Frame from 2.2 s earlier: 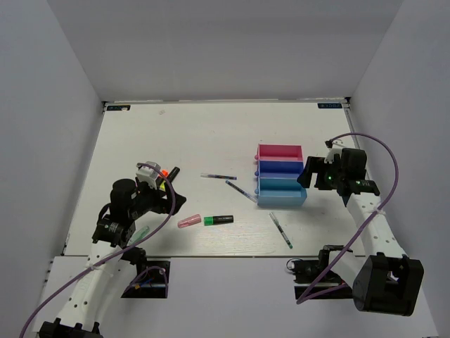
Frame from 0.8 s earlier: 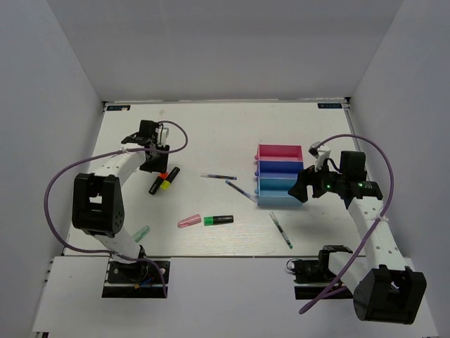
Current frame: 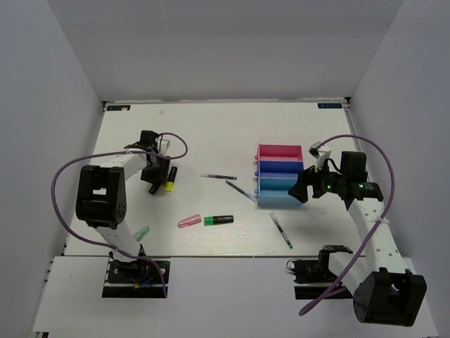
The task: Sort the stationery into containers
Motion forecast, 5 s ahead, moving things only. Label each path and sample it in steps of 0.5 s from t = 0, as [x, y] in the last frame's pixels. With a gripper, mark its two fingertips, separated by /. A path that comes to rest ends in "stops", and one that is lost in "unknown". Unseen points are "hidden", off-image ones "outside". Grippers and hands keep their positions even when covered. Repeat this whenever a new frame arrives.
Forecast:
orange-capped highlighter: [157, 182] [159, 180] [226, 132] [266, 137] [279, 140] hidden hidden hidden hidden hidden hidden
yellow-capped highlighter: [171, 179] [171, 179] [171, 179] hidden hidden hidden hidden [171, 179] [171, 178] [205, 167] [229, 159]
robot's left gripper: [154, 182]/[165, 184] [157, 180]/[163, 181] [240, 129]/[244, 134] [271, 134]/[273, 139] [281, 139]/[283, 144] [277, 135]/[283, 144] [221, 130]/[234, 139] [163, 181]/[178, 185] [169, 179]/[176, 180] [188, 180]/[194, 181] [258, 145]/[262, 149]
robot's right gripper: [289, 191]/[304, 182] [291, 190]/[302, 183] [294, 187]/[296, 186] [294, 188]/[294, 188] [295, 187]/[295, 187] [294, 188]/[296, 186] [292, 190]/[304, 179] [291, 191]/[298, 184] [291, 191]/[298, 185] [289, 193]/[300, 182] [293, 187]/[293, 187]

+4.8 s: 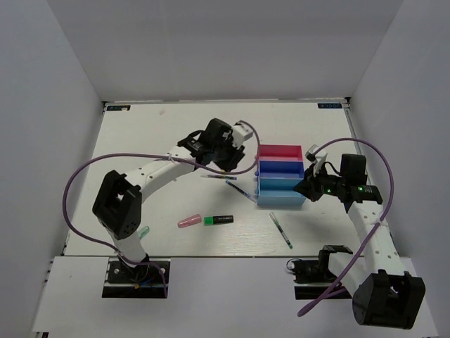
yellow-capped highlighter: [229, 159] hidden hidden [274, 157] [274, 157] hidden [274, 157] stops
robot's left gripper: [231, 161]/[235, 166] [270, 143]/[274, 148] [278, 137]/[282, 141] [273, 136]/[282, 145] [206, 155]/[219, 160] [200, 203]/[210, 213] [200, 188]/[212, 195] [140, 201]/[162, 201] [140, 205]/[162, 205] stops
robot's right gripper: [294, 187]/[294, 187] [293, 189]/[293, 189] [293, 188]/[293, 188] [288, 193]/[298, 182] [275, 199]/[278, 187] [258, 193]/[260, 188] [262, 213]/[266, 194] [236, 233]/[232, 215] [220, 221]/[218, 205] [220, 224]/[218, 216] [221, 220]/[220, 214]

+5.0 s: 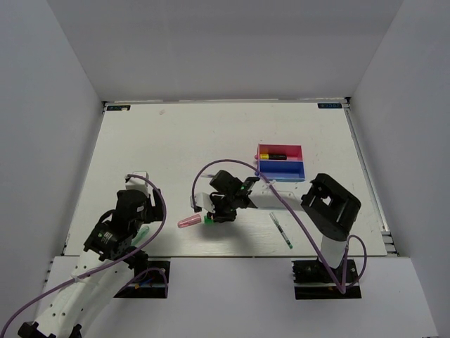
green-capped highlighter: [219, 219] [229, 191] hidden [282, 153] [281, 156] [281, 156] [281, 156] [281, 156] [281, 156] hidden hidden
pink translucent correction tape: [189, 221] [189, 221] [189, 221] [189, 221] [189, 221] [189, 221] [189, 220] [197, 207] hidden hidden [276, 168]
robot's left gripper: [140, 205]/[161, 205] [144, 205]/[165, 205] [146, 205]/[167, 206] [150, 206]/[171, 207] [172, 214]/[188, 219] [187, 211]/[195, 220] [187, 219]/[192, 225] [191, 213]/[195, 217] [247, 161]/[250, 165] [270, 161]/[273, 165] [272, 156]/[280, 165]
robot's right gripper: [220, 220]/[220, 215] [229, 196]/[229, 190] [274, 149]/[276, 143] [279, 154]/[280, 148] [279, 158]/[280, 141] [273, 167]/[278, 152] [271, 190]/[276, 174] [276, 183]/[276, 183] [290, 178]/[290, 178] [293, 178]/[293, 178] [290, 182]/[296, 175]

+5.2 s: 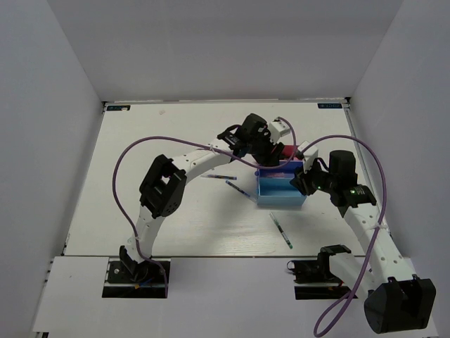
green translucent correction tape: hidden [139, 235] [139, 235] [139, 235] hidden [148, 218] hidden hidden [279, 165] [278, 163] hidden
robot's left gripper: [271, 156]/[279, 165] [200, 163]/[212, 163] [125, 225]/[132, 207] [144, 241]/[143, 224] [142, 240]/[141, 235] [146, 228]/[148, 223] [204, 181]/[209, 180] [270, 162]/[273, 166] [275, 168]/[277, 171] [274, 165]/[276, 169] [269, 164]/[279, 176]
robot's right gripper: [291, 181]/[296, 177] [286, 184]/[299, 173] [284, 185]/[298, 174] [285, 185]/[298, 174] [286, 185]/[300, 173] [286, 185]/[300, 173] [286, 184]/[301, 173] [294, 180]/[308, 171] [304, 175]/[304, 175] [301, 176]/[305, 174] [292, 192]/[297, 187]

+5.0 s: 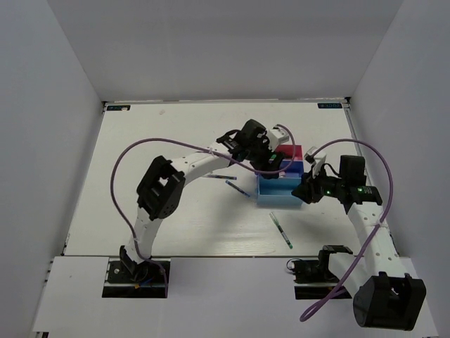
green pen: [281, 230] [281, 230] [281, 230] [281, 230] [281, 229] [276, 229] [278, 204] hidden hidden hidden hidden
robot's left gripper: [269, 164]/[279, 176] [218, 143]/[228, 145] [201, 172]/[215, 168] [200, 179]/[214, 173] [197, 179]/[211, 174] [194, 182]/[208, 176] [203, 172]/[216, 166] [206, 174]/[219, 168] [210, 175]/[221, 169] [217, 182]/[225, 176] [217, 179]/[222, 173]
robot's right gripper: [292, 192]/[297, 187] [282, 214]/[283, 212] [284, 233]/[288, 227] [280, 232]/[285, 225] [280, 228]/[281, 228] [274, 228]/[274, 228] [278, 192]/[278, 192] [285, 189]/[285, 186] [282, 189]/[283, 177] [283, 197]/[286, 186] [283, 204]/[286, 194]

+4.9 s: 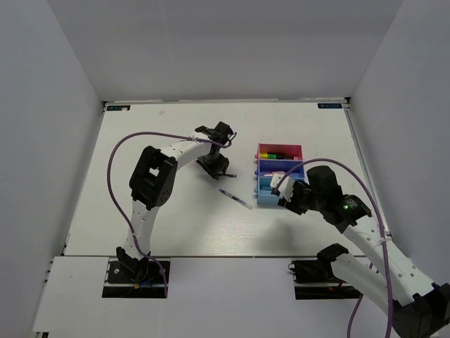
dark purple pen: [219, 174] [219, 175] [221, 163] [253, 157] [280, 167] [284, 172] hidden hidden [281, 188] stops
robot's left gripper: [217, 179]/[223, 173] [218, 178]/[219, 177] [219, 172]/[220, 172] [253, 151]/[254, 151] [281, 173]/[282, 174] [284, 173]/[285, 174] [278, 176]/[281, 182] [270, 172]/[271, 172] [164, 182]/[184, 181] [152, 202]/[173, 200] [153, 202]/[174, 200]
robot's right gripper: [283, 202]/[286, 192] [279, 209]/[284, 193] [278, 212]/[285, 191] [284, 199]/[284, 199] [283, 201]/[283, 201] [281, 209]/[283, 201] [280, 214]/[285, 196] [280, 202]/[280, 201] [248, 199]/[248, 197] [229, 199]/[231, 195] [233, 200]/[237, 195]

